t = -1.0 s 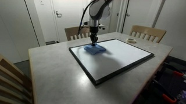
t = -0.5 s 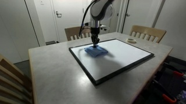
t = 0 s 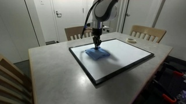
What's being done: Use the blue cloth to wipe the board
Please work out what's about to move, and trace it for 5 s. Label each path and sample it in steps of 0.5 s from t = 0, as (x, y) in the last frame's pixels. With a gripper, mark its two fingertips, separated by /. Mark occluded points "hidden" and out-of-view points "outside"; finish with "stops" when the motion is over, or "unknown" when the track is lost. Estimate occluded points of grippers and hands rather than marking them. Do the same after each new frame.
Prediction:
blue cloth: (98, 54) (100, 55) (104, 56) (109, 58) (112, 60) (114, 62) (112, 64) (109, 66) (105, 68) (99, 68) (97, 67)
gripper: (96, 49)/(96, 49) (98, 51)/(99, 51) (103, 51)/(103, 52) (107, 53)/(107, 53) (110, 54)/(110, 55) (109, 56)/(110, 56) (107, 58)/(107, 58) (105, 59)/(105, 60) (100, 60)/(101, 61) (96, 61)/(96, 61) (94, 60)/(94, 60)

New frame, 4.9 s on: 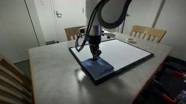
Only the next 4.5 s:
blue cloth: (97, 67) (94, 63) (94, 58) (92, 55) (87, 56) (84, 51) stops
gripper: (94, 60)/(94, 60) (92, 57)/(92, 58) (91, 53)/(91, 53) (90, 51)/(90, 51) (83, 52)/(83, 52) (83, 47)/(84, 48) (83, 46)/(83, 46) (82, 45)/(83, 46) (78, 44)/(82, 47) (75, 39)/(80, 44)

